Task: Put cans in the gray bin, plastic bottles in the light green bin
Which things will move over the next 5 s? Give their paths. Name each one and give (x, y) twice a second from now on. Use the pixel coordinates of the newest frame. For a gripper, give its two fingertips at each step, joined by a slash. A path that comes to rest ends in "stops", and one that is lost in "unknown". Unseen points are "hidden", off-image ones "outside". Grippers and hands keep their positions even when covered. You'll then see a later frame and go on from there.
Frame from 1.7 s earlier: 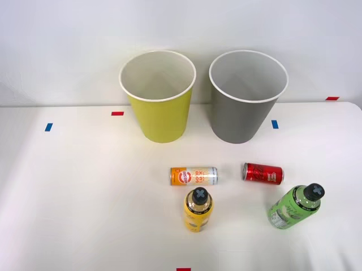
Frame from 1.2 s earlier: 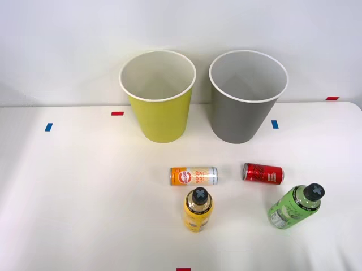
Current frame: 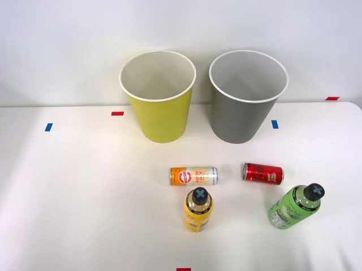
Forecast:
green plastic bottle: (295, 207) (295, 207) (295, 207) (295, 207) (295, 207) (295, 207) (295, 207) (295, 207) (295, 207) (295, 208) (298, 200)
robot's right gripper: outside outside outside (323, 263)/(357, 262) (292, 233)/(332, 228) (281, 208)/(319, 197) (280, 205)/(319, 193) (276, 204)/(314, 191) (276, 200)/(308, 188) (287, 195)/(293, 193) (292, 192)/(298, 190)

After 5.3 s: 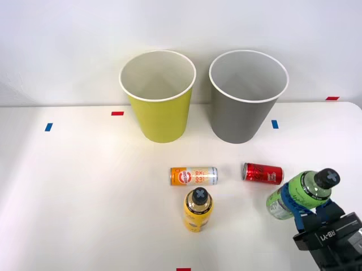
green plastic bottle: (300, 194) (294, 155) (259, 107) (218, 61) (178, 28) (161, 24) (159, 24) (158, 29) (152, 96) (162, 103) (159, 100)
robot's right gripper: (291, 181)/(298, 178) (286, 141)/(293, 139) (246, 93)/(252, 91) (205, 42)/(212, 40) (167, 6)/(175, 6) (149, 7)/(156, 7) (151, 7)/(157, 6) (141, 12)/(165, 8) (138, 18)/(176, 9) (155, 6)/outside (184, 15)/(224, 4)

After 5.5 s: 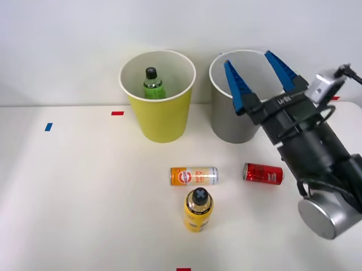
green plastic bottle: (157, 98) (159, 105) (156, 104) (154, 106) (155, 103) stops
robot's right gripper: (231, 65)/(268, 56) (282, 112)/(318, 108) (307, 137)/(346, 141) (321, 154)/(361, 161) (322, 172)/(361, 181) (321, 199)/(361, 207) (303, 233)/(352, 237) (287, 249)/(335, 250) (287, 257)/(336, 256) (290, 255)/(339, 256) (289, 255)/(339, 256)

